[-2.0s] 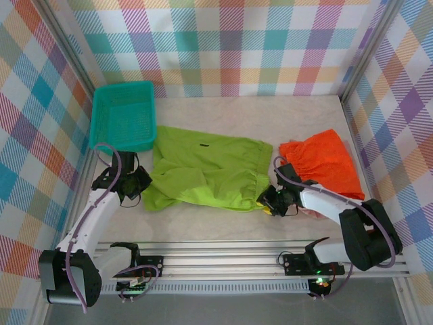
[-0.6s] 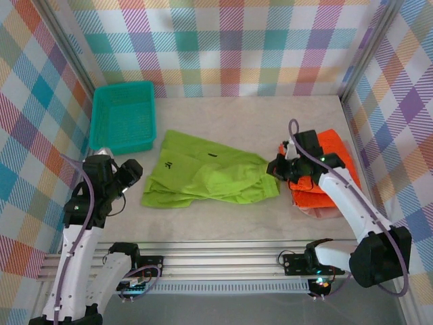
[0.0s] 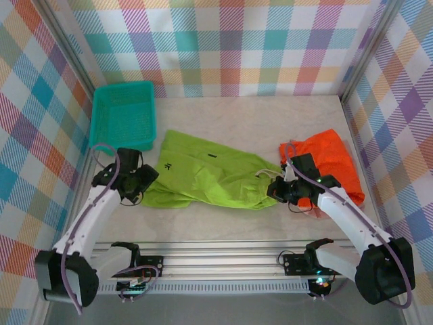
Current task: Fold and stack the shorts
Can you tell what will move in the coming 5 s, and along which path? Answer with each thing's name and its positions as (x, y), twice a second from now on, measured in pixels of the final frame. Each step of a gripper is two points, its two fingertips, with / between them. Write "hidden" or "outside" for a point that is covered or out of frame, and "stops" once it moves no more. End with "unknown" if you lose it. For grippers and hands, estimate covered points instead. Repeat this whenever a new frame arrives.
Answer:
lime green shorts: (206, 173) (206, 173) (206, 173) (206, 173) (205, 173) (205, 173) (208, 170) (210, 164) (212, 141) (213, 118) (211, 138)
robot's left gripper: (139, 192)/(153, 176) (149, 169)/(161, 156) (156, 187)/(165, 179) (158, 184)/(163, 180) (160, 186)/(162, 184) (154, 167)/(154, 167) (145, 160)/(145, 160) (144, 170)/(144, 170) (139, 172)/(139, 172) (133, 92)/(133, 92) (114, 103)/(114, 103)
robot's right gripper: (267, 194)/(267, 194) (266, 193)/(266, 194) (266, 194)/(266, 194) (265, 194)/(266, 194) (265, 194)/(266, 195) (267, 193)/(267, 193) (269, 185)/(269, 185) (271, 184)/(272, 184) (275, 185)/(275, 185) (273, 89)/(274, 89) (280, 102)/(281, 102)

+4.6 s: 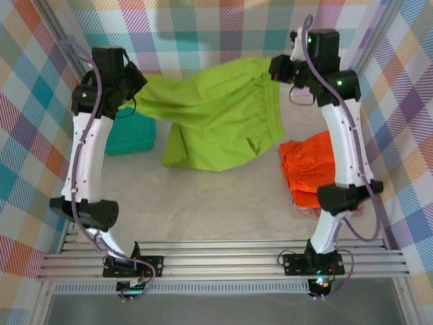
lime green shorts: (214, 114) (210, 144) (207, 173) (209, 179) (211, 178) (211, 181) (205, 191) (202, 194) (202, 192) stops
robot's left gripper: (134, 78)/(134, 78) (117, 127)/(117, 127) (141, 181)/(141, 181) (148, 155)/(148, 155) (145, 140)/(164, 123) (166, 182)/(183, 167) (153, 202)/(171, 187) (153, 178)/(169, 160) (161, 199)/(177, 183) (161, 179)/(178, 164) (167, 200)/(185, 186)
robot's right gripper: (272, 66)/(272, 66) (280, 124)/(281, 124) (281, 176)/(282, 176) (279, 162)/(279, 162) (272, 136)/(285, 146) (243, 167)/(257, 175) (239, 185)/(254, 193) (239, 164)/(256, 172) (245, 167)/(259, 176) (253, 155)/(271, 161) (260, 184)/(279, 189)

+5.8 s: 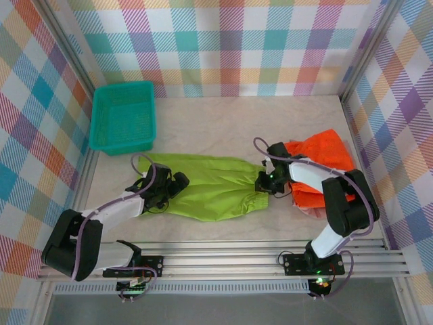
lime green shorts: (202, 186) (209, 182) (246, 169) (244, 169) (232, 176) (228, 177) (224, 179) (224, 178) (223, 177) (223, 178) (220, 181)
robot's left gripper: (168, 196)/(185, 182) (156, 193)/(174, 179) (158, 194)/(175, 179) (176, 192)/(188, 181) (200, 194)/(208, 188) (209, 192)/(211, 191) (208, 192)/(214, 188) (174, 192)/(188, 176) (181, 163)/(193, 144) (194, 159)/(204, 141) (190, 168)/(200, 151)
robot's right gripper: (256, 191)/(260, 192) (265, 171)/(266, 170) (294, 142)/(296, 142) (279, 133)/(280, 132) (251, 139)/(252, 138) (233, 154)/(234, 153) (210, 173)/(218, 169) (204, 150)/(223, 153) (203, 174)/(217, 185) (195, 180)/(205, 194) (192, 184)/(200, 199)

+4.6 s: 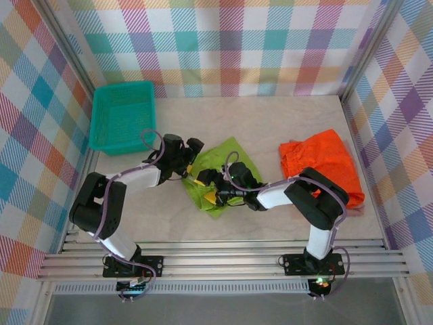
lime green shorts: (223, 178) (219, 182) (219, 183) (216, 182) (213, 179) (213, 178) (213, 178) (213, 178) (236, 176) (260, 172) (282, 160)
robot's left gripper: (191, 165)/(201, 147) (189, 168)/(200, 151) (182, 156)/(192, 138) (195, 189)/(208, 173) (189, 183)/(204, 171) (190, 182)/(205, 172) (190, 182)/(205, 172) (190, 182)/(206, 172) (179, 182)/(196, 171) stops
robot's right gripper: (195, 181)/(204, 195) (190, 186)/(199, 201) (209, 169)/(221, 180) (237, 162)/(255, 167) (229, 172)/(246, 174) (227, 172)/(242, 174) (230, 173)/(242, 175) (230, 177)/(231, 177) (243, 163)/(244, 163) (270, 158)/(271, 157) (286, 145)/(287, 144)

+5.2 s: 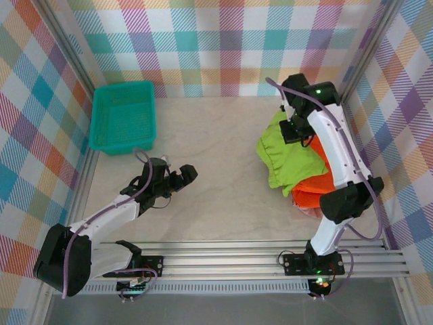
lime green shorts: (291, 154) (313, 153) (316, 156) (325, 163) (323, 169) stops
robot's left gripper: (178, 184)/(194, 172) (179, 185)/(195, 174) (182, 182)/(198, 171) (184, 185)/(201, 174) (183, 179)/(199, 169) (181, 181)/(197, 170) (180, 182)/(196, 171) (177, 182)/(194, 171) (175, 183)/(191, 172) (163, 181)/(183, 171) (131, 168)/(156, 161)
robot's right gripper: (294, 140)/(296, 139) (322, 140)/(324, 140) (333, 142)/(334, 142) (348, 146)/(374, 143) (295, 139)/(312, 150) (281, 165)/(290, 181) (284, 157)/(292, 173) (285, 121)/(292, 137) (278, 137)/(285, 152) (280, 127)/(292, 137) (281, 155)/(302, 156)

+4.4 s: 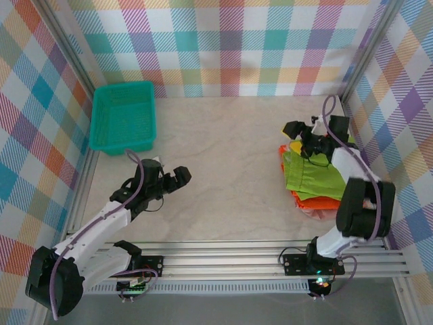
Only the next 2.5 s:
robot's left gripper: (168, 183)/(187, 173) (135, 167)/(160, 160) (121, 173)/(145, 163) (119, 172)/(142, 163) (131, 164)/(154, 159) (132, 163)/(154, 159)
robot's right gripper: (280, 131)/(289, 144) (281, 151)/(301, 152) (280, 158)/(301, 156) (280, 155)/(301, 152) stops

